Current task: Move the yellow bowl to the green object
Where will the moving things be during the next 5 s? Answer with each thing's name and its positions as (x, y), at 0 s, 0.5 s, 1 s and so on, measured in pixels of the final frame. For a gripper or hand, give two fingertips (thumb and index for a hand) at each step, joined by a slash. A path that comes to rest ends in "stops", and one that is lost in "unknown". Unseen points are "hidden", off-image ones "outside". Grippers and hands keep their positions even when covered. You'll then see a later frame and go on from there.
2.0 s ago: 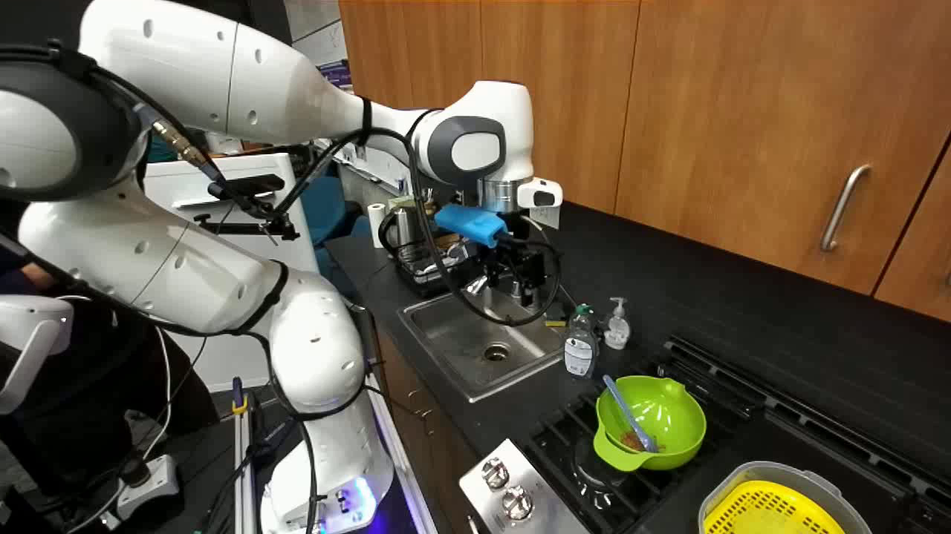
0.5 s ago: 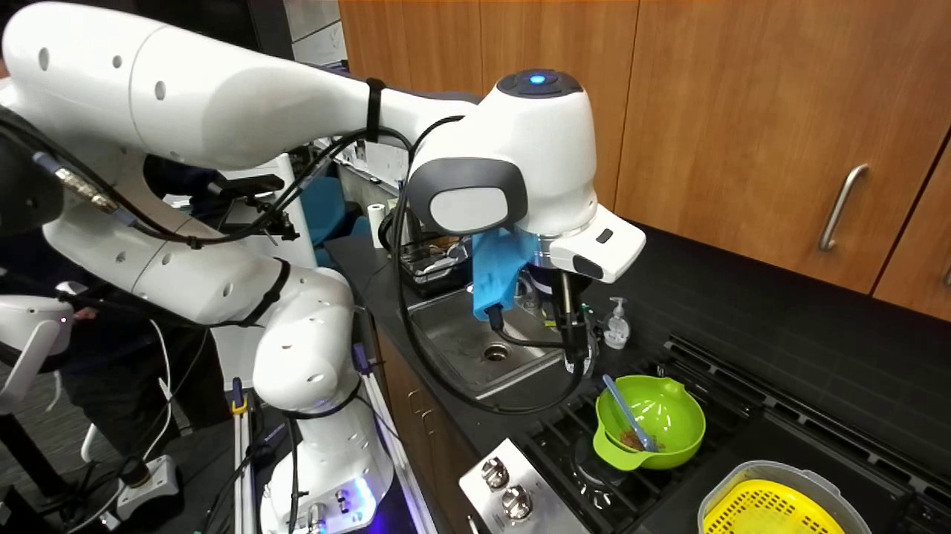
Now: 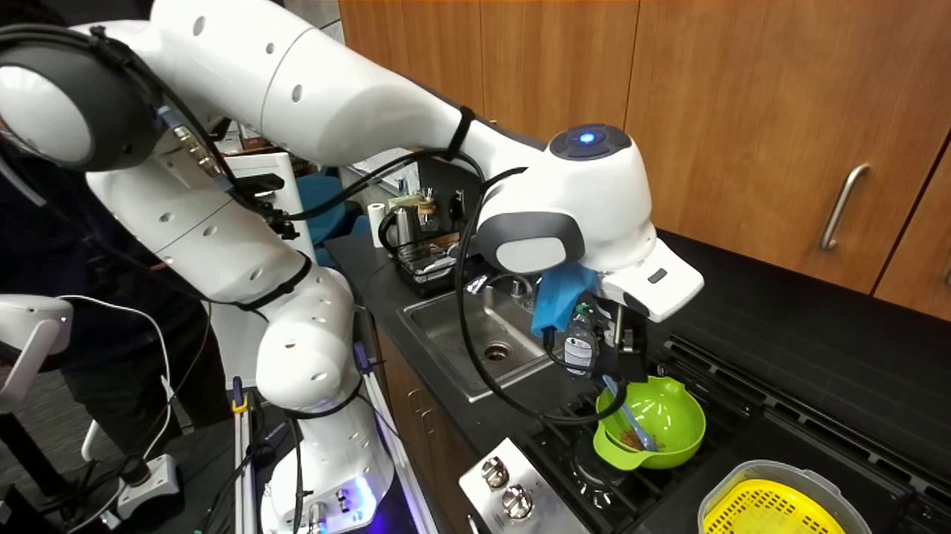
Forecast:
hand on the left: outside (128, 205)/(141, 218) (129, 236)/(143, 249) (130, 268)/(150, 279) (123, 277)/(148, 290) (109, 269)/(135, 287) (108, 274)/(135, 294) (93, 256)/(111, 267) (105, 270)/(131, 285) (101, 271)/(128, 286) (92, 272)/(111, 286)
gripper: (640, 380)/(639, 330) (659, 411)/(667, 355) (699, 423)/(723, 360) (755, 419)/(795, 359) (788, 478)/(838, 433) outside/(826, 506) (724, 490)/(776, 463) (715, 492)/(765, 473) (711, 497)/(759, 479) (701, 510)/(744, 496) (717, 518)/(763, 504)

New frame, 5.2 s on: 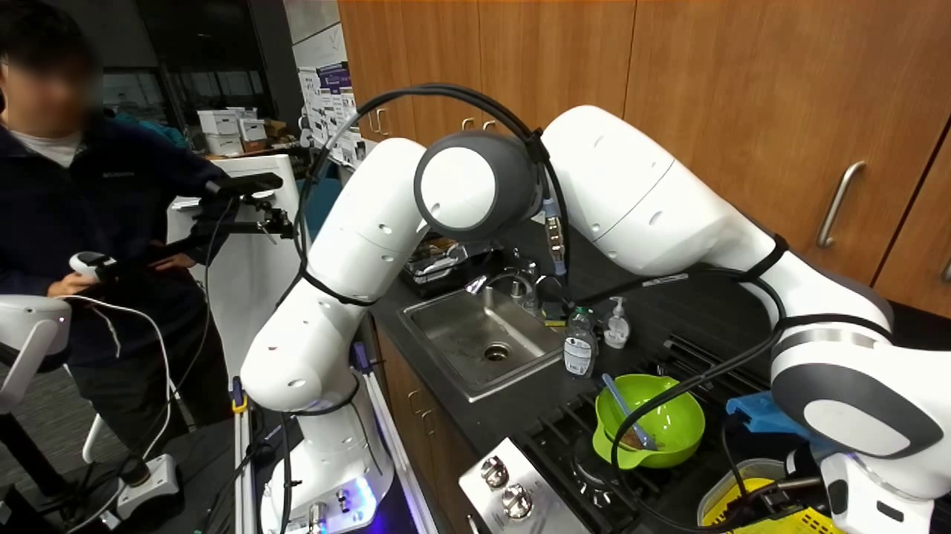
hand on the left: (88, 273)/(104, 286) (79, 265)/(92, 275) (71, 263)/(86, 270) (87, 270)/(105, 277) (102, 278)/(124, 284) (105, 285)/(129, 293) (100, 293)/(122, 303) stops
gripper: (731, 521)/(778, 506) (757, 527)/(817, 514) outside outside outside/(858, 524) (783, 519)/(846, 505) (767, 526)/(826, 514) outside/(827, 526) outside outside outside

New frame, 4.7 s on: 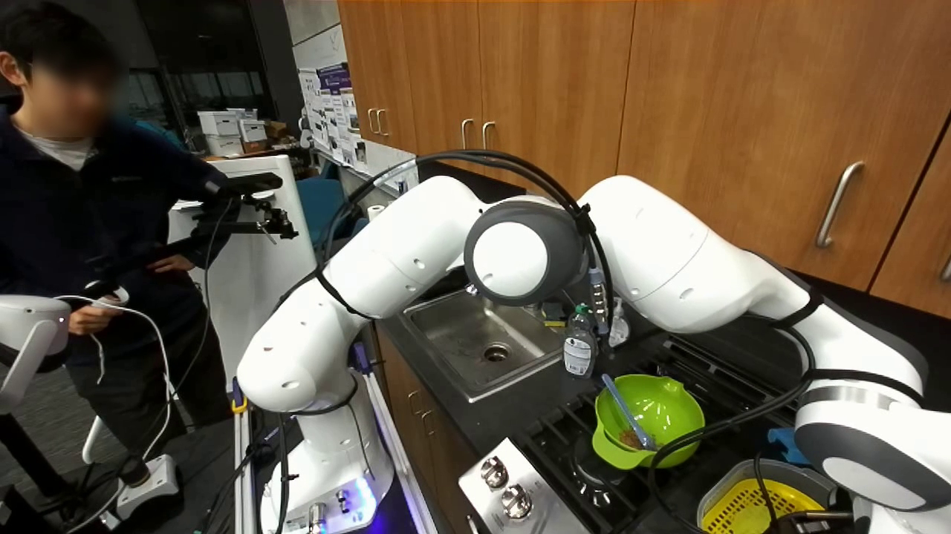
translucent yellow bowl: (770, 530) (770, 529) (767, 528) (762, 529) (754, 527) (740, 521) (729, 510) (706, 484) (684, 472) (680, 495) (684, 494)
hand on the left: (98, 298)/(120, 309) (96, 290)/(116, 299) (84, 261)/(99, 275) (79, 253)/(96, 269) (83, 238)/(103, 253) (106, 224)/(129, 237) (138, 202)/(160, 213) (153, 188)/(175, 198) (106, 209)/(128, 218) (96, 229)/(120, 238) (112, 228)/(136, 237)
gripper: outside outside outside outside outside (786, 533)/(789, 533) (762, 503)/(764, 502) (727, 459)/(729, 458) (703, 439)/(704, 438) (709, 486)/(711, 485) (742, 492)/(744, 492)

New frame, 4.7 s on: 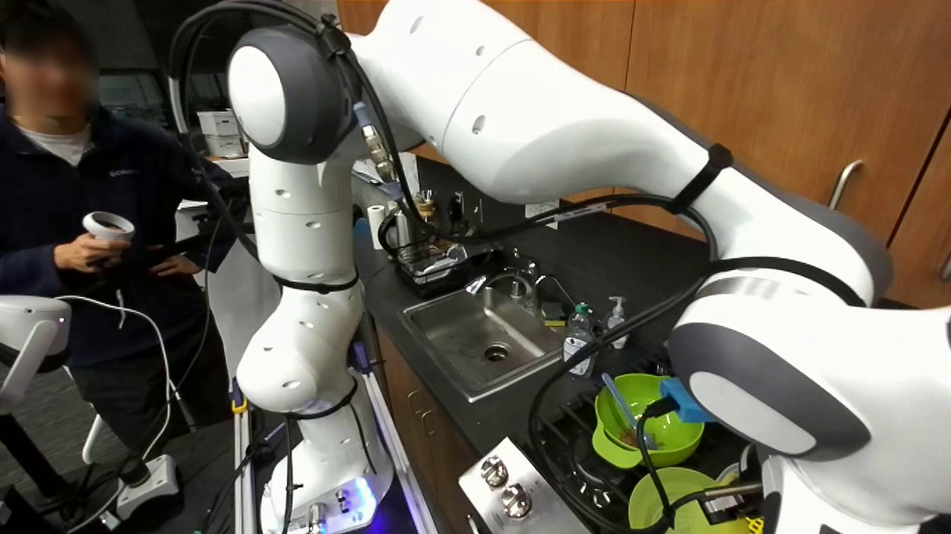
translucent yellow bowl: (681, 510) (687, 480) (694, 450) (690, 443) (682, 453) (681, 467) (694, 430) (687, 368) (675, 329) (665, 311) (656, 306)
hand on the left: (101, 237)/(125, 246) (121, 220)/(145, 229) (142, 203)/(166, 212) (147, 199)/(172, 208) (94, 239)/(119, 251) (45, 274)/(69, 287) (98, 251)/(121, 263) (128, 236)/(153, 248) (142, 224)/(168, 236) (149, 225)/(175, 237) (150, 228)/(176, 241)
gripper: (726, 510)/(728, 509) (746, 464)/(748, 463) (728, 421)/(730, 420) (707, 417)/(709, 416) (704, 425)/(706, 424) (704, 444)/(705, 443) (710, 413)/(711, 412) (689, 342)/(689, 341) (669, 314)/(669, 313) (651, 297)/(651, 296) (641, 298)/(641, 297)

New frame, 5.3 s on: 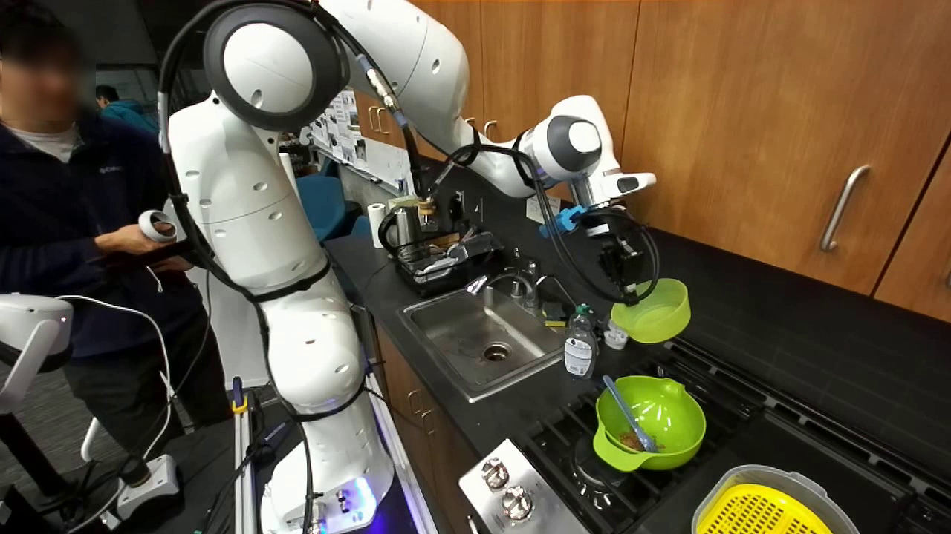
translucent yellow bowl: (651, 311) (634, 318) (630, 319) (635, 324) (637, 335) (632, 345) (628, 385) (638, 422) (652, 429) stops
blue-handled utensil: (630, 415) (630, 415) (630, 415) (630, 415) (630, 415) (630, 415) (633, 413) (645, 406) (655, 401) stops
hand on the left: (149, 228)/(174, 242) (151, 227)/(177, 240) (150, 228)/(174, 242) (144, 240)/(160, 252) (141, 243)/(157, 255) (143, 244)/(160, 256) (145, 244)/(161, 256) (146, 242)/(162, 254) (125, 228)/(149, 240) (85, 228)/(115, 240) (71, 247)/(98, 261)
gripper: (632, 304)/(631, 304) (613, 311)/(612, 311) (605, 312)/(604, 312) (608, 318)/(606, 318) (609, 327)/(607, 327) (601, 338)/(599, 337) (600, 340)/(596, 340) (614, 337)/(587, 334) (627, 329)/(583, 325) (644, 330)/(606, 321) (648, 367)/(625, 342)

